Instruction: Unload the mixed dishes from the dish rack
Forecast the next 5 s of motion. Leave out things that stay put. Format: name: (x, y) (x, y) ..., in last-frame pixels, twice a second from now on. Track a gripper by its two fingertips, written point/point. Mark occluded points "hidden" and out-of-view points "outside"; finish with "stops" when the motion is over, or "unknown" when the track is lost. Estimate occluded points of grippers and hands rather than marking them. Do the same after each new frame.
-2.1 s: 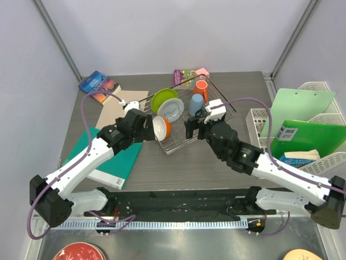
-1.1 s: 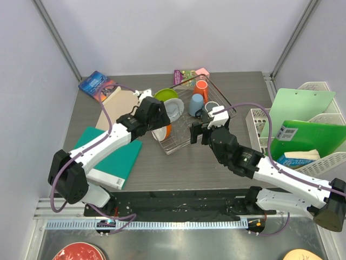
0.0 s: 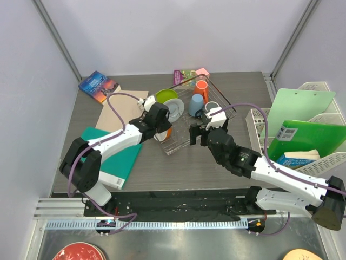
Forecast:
orange and white bowl: (162, 129) (159, 130) (158, 125) (165, 117) (178, 103) hidden hidden (230, 164) stops
robot's left gripper: (168, 124)/(169, 124) (166, 126)/(166, 126) (166, 122)/(166, 122) (170, 112)/(170, 112) (204, 128)/(204, 129) (217, 172)/(218, 173) (230, 176)/(230, 176) (231, 175)/(232, 179) (224, 159)/(228, 170) (172, 115)/(184, 118) (161, 93)/(167, 95)
robot's right gripper: (191, 129)/(211, 125) (191, 129)/(211, 125) (191, 129)/(211, 125) (193, 129)/(214, 125) (211, 111)/(234, 110) (237, 101)/(259, 105) (242, 108)/(264, 112) (235, 110)/(257, 113) (234, 108)/(257, 112) (231, 111)/(254, 115) (213, 124)/(235, 123)

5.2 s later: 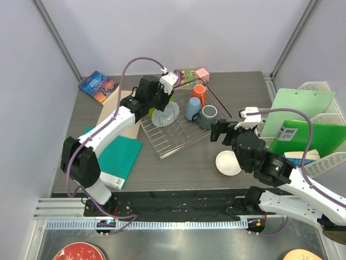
pale blue plate: (165, 114) (166, 114) (166, 115) (165, 114) (165, 114) (165, 114) (163, 112) (166, 94) (177, 115) (188, 154) (193, 171)
robot's left gripper: (164, 99)/(168, 102) (154, 104)/(158, 108) (153, 108)/(158, 112) (151, 99)/(157, 104) (155, 105)/(161, 110) (158, 113)/(159, 114) (156, 113)/(157, 114) (156, 98)/(157, 98) (163, 101)/(163, 101) (179, 161)/(179, 162) (182, 170)/(183, 170)
robot's right gripper: (213, 123)/(235, 123) (211, 126)/(233, 125) (207, 127)/(228, 126) (204, 127)/(226, 126) (204, 127)/(226, 126) (204, 128)/(226, 127) (203, 129)/(225, 128) (203, 129)/(224, 128) (216, 120)/(238, 121) (221, 118)/(243, 120) (221, 121)/(242, 124)

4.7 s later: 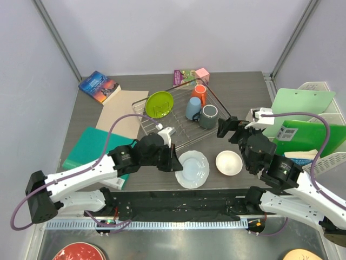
pale blue plate: (192, 170) (194, 172) (202, 174) stops
lime green plate: (159, 105) (159, 105) (159, 105) (159, 105) (159, 105) (159, 105) (159, 105) (159, 105) (159, 103) (158, 98) (158, 88)
robot's left gripper: (181, 167)/(182, 167) (185, 170)/(186, 170) (193, 168)/(195, 168) (185, 163)/(189, 165) (158, 117)/(166, 118) (156, 105)/(159, 107) (147, 89)/(158, 96) (146, 95)/(154, 100) (152, 100)/(152, 100) (147, 95)/(148, 95) (146, 86)/(146, 86)
robot's right gripper: (220, 119)/(242, 121) (221, 122)/(242, 125) (220, 125)/(241, 127) (220, 125)/(242, 128) (222, 125)/(243, 128) (221, 127)/(242, 130) (220, 129)/(242, 131) stops

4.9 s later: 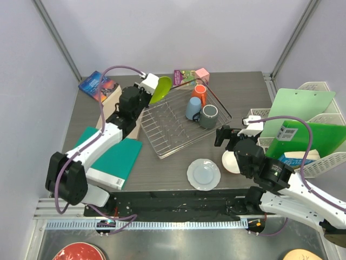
lime green plate: (158, 90) (156, 80) (158, 145) (164, 168) (164, 172) (166, 175) (168, 176) stops
robot's left gripper: (147, 89)/(147, 89) (141, 84)/(142, 84) (143, 147)/(144, 147) (150, 167)/(151, 167) (151, 173)/(152, 173) (154, 171)/(154, 170) (148, 173)/(155, 172) (139, 138)/(151, 138) (149, 123)/(161, 123) (142, 124)/(159, 123) (144, 130)/(161, 130)
robot's right gripper: (218, 130)/(239, 131) (217, 129)/(239, 130) (213, 130)/(234, 131) (211, 131)/(233, 131) (213, 131)/(234, 131) (213, 132)/(234, 132) (213, 131)/(235, 132) (209, 133)/(231, 133) (198, 107)/(220, 108) (203, 110)/(222, 109) (204, 116)/(223, 114)

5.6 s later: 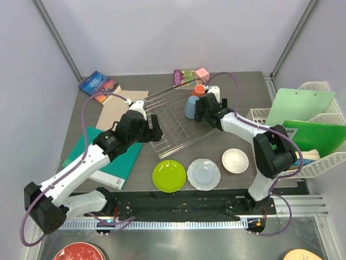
light blue cup: (192, 107) (191, 106) (190, 106) (186, 102) (183, 99) stops
robot's left gripper: (145, 132)/(162, 132) (146, 133)/(162, 133) (147, 134)/(163, 134) (147, 135)/(163, 135) (148, 135)/(164, 135) (149, 135)/(164, 135) (149, 137)/(164, 136) (148, 138)/(163, 137) (148, 138)/(163, 137) (147, 140)/(163, 139) (147, 141)/(162, 140)
robot's right gripper: (203, 116)/(221, 115) (204, 115)/(220, 115) (208, 116)/(224, 116) (215, 112)/(215, 112) (211, 112)/(217, 112) (207, 116)/(217, 118) (201, 113)/(209, 118) (202, 113)/(209, 119) (209, 117)/(218, 122) (205, 108)/(213, 114) (205, 112)/(205, 113)

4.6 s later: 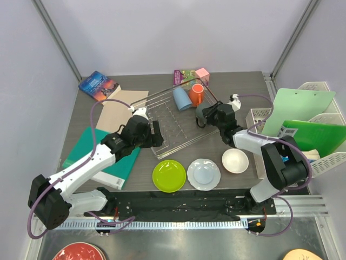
dark grey mug: (205, 113) (210, 117) (198, 104) (185, 107) (181, 112) (179, 117) stops
robot's left gripper: (147, 140)/(163, 139) (146, 140)/(161, 139) (141, 133)/(157, 127) (168, 125)/(180, 126) (176, 128)/(186, 134) (179, 130)/(188, 134) (183, 132)/(188, 134) (183, 133)/(186, 134) stops
robot's right gripper: (204, 111)/(207, 113) (207, 116)/(208, 117) (198, 102)/(199, 103) (186, 106)/(186, 106) (183, 111)/(183, 111) (181, 116)/(181, 116) (180, 117)/(180, 117) (181, 116)/(181, 116) (181, 118)/(181, 118) stops

